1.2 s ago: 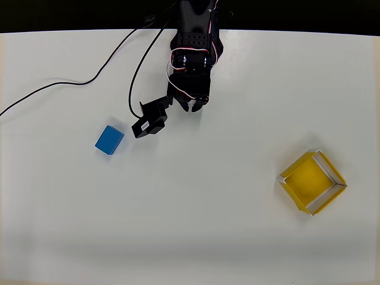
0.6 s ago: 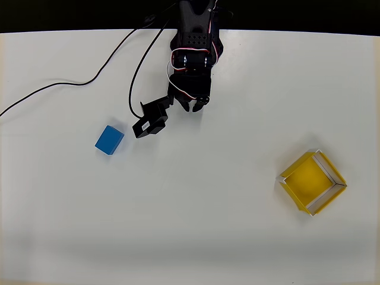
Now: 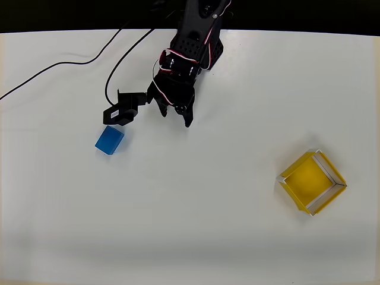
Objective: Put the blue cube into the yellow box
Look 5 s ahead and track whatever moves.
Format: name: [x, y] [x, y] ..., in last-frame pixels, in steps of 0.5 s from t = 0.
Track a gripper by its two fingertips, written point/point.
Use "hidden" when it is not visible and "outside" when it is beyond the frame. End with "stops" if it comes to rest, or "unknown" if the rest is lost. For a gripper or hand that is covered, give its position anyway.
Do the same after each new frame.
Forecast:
blue cube: [110, 140] [110, 140] [110, 140] [110, 140] [109, 140] [107, 139] [107, 141] [120, 155] [197, 179] [262, 200] [304, 203]
gripper: [164, 117]/[183, 127] [117, 125]/[143, 150] [90, 120]/[113, 146] [87, 129]/[109, 154] [93, 133]/[112, 154] [100, 134]/[114, 147] [103, 133]/[115, 143] [101, 153]/[116, 162] [173, 196]/[192, 197] [256, 212]/[275, 205] [299, 214]/[315, 204]

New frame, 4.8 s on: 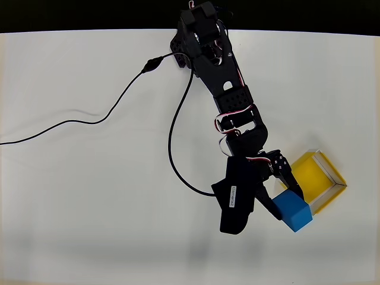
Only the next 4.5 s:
blue cube: [292, 210] [321, 192] [319, 187] [325, 184] [320, 178] [313, 174] stops
gripper: [284, 221]/[302, 212] [314, 204]/[329, 193] [313, 196]/[327, 185] [311, 197]/[327, 185] [313, 193]/[329, 180] [250, 226]/[257, 224] [183, 178]/[183, 178] [183, 139]/[184, 139] [186, 118]/[186, 118] [187, 110]/[187, 110]

